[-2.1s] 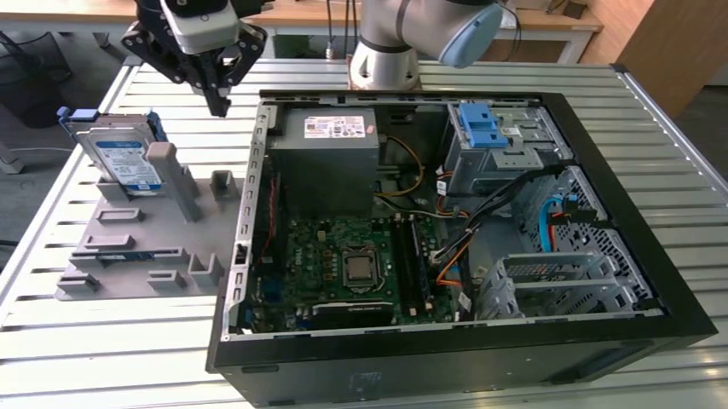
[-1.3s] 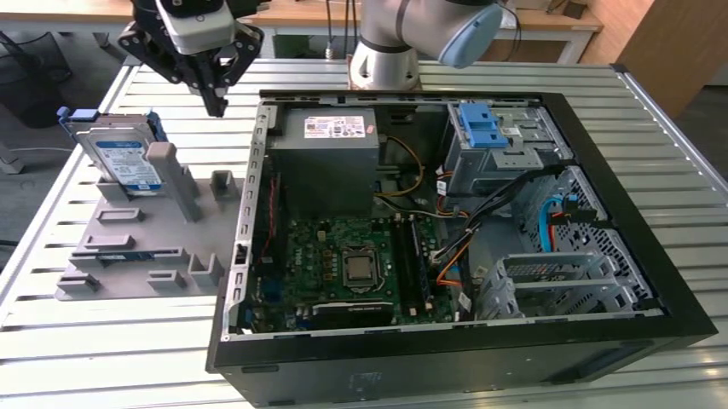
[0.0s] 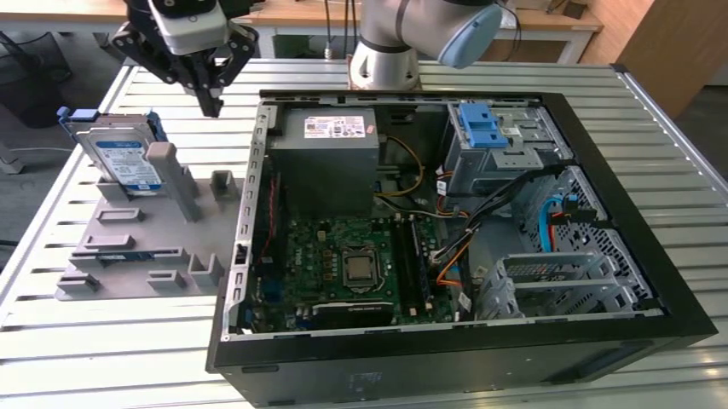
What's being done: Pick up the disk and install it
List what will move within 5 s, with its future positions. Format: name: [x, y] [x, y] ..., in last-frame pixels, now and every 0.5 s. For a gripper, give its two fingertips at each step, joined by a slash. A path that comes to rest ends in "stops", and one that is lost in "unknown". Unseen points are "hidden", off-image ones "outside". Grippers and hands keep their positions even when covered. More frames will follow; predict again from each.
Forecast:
gripper: [217, 116]/[216, 116] [215, 116]/[214, 116] [213, 116]/[213, 116] [211, 116]/[211, 116] [209, 116]/[209, 116] [208, 116]/[207, 116] [206, 116]/[206, 116] [201, 116]/[201, 116] [194, 111]/[193, 111] [182, 109]/[181, 109] [170, 106]/[169, 106]

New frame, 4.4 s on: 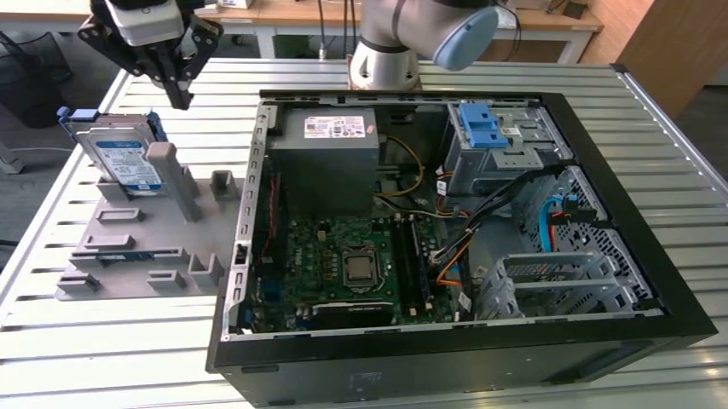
gripper: [185, 109]/[185, 109] [172, 107]/[171, 107] [158, 105]/[158, 105] [142, 106]/[141, 106] [125, 108]/[124, 108] [99, 108]/[99, 108] [85, 106]/[85, 106] stops

